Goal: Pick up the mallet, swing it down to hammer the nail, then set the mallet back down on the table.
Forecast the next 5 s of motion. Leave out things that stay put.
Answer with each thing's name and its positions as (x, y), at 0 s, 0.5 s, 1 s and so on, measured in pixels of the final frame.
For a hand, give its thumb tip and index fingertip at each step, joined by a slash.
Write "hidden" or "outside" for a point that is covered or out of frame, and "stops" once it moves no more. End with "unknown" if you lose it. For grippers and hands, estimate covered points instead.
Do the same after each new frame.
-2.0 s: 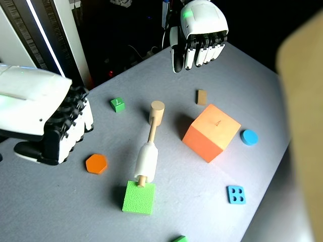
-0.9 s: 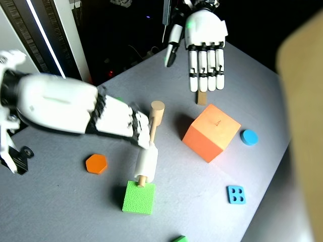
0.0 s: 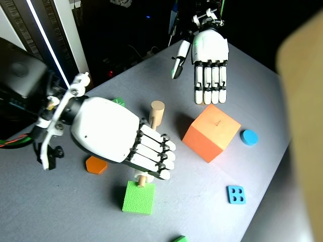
wooden mallet with white grip: (149, 145) (149, 145) (149, 145) (149, 145) (149, 145) (149, 145) (149, 145) (148, 144) (151, 142) (138, 139) (128, 137)
left robot hand: (143, 124)/(173, 147) (154, 129)/(187, 150) (155, 134)/(185, 155) (154, 138)/(183, 157) (153, 142)/(182, 159) (153, 142)/(181, 159) (153, 142)/(181, 159) (153, 141)/(163, 148) (153, 141)/(161, 148) (141, 136)/(148, 142) (135, 133)/(145, 140)
right robot hand: (174, 78)/(198, 103) (177, 81)/(202, 106) (179, 84)/(204, 108) (177, 86)/(202, 111) (176, 88)/(201, 113) stops

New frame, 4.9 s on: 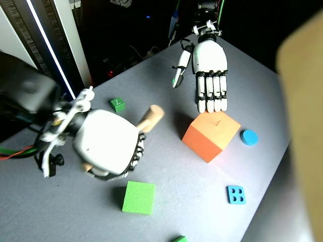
wooden mallet with white grip: (124, 141) (148, 122) (169, 125) (190, 127) (194, 131) (171, 136) (149, 141) (140, 139) (150, 133) (153, 134) (154, 144)
left robot hand: (128, 135)/(137, 141) (163, 125)/(177, 137) (182, 127)/(195, 139) (201, 130)/(214, 142) (203, 133)/(216, 144) (182, 136)/(194, 147) (160, 139)/(172, 150) (151, 135)/(161, 146) (157, 130)/(166, 139) (159, 131)/(169, 142) (159, 128)/(173, 145)
right robot hand: (175, 87)/(201, 112) (175, 87)/(201, 112) (175, 87)/(202, 112) (175, 87)/(202, 112) (176, 87)/(202, 112) (176, 87)/(202, 112) (176, 88)/(202, 112) (177, 88)/(205, 113) (182, 81)/(214, 106) (177, 74)/(208, 100) (172, 73)/(201, 100)

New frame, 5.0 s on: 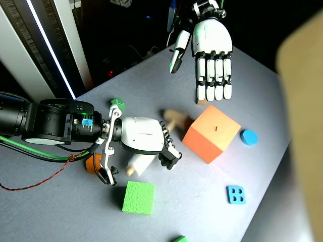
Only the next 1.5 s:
left robot hand: (159, 128)/(173, 145) (150, 125)/(169, 141) (136, 124)/(162, 135) (128, 124)/(157, 132)
right robot hand: (172, 73)/(201, 100) (171, 72)/(200, 99) (168, 74)/(195, 92) (166, 75)/(192, 88)

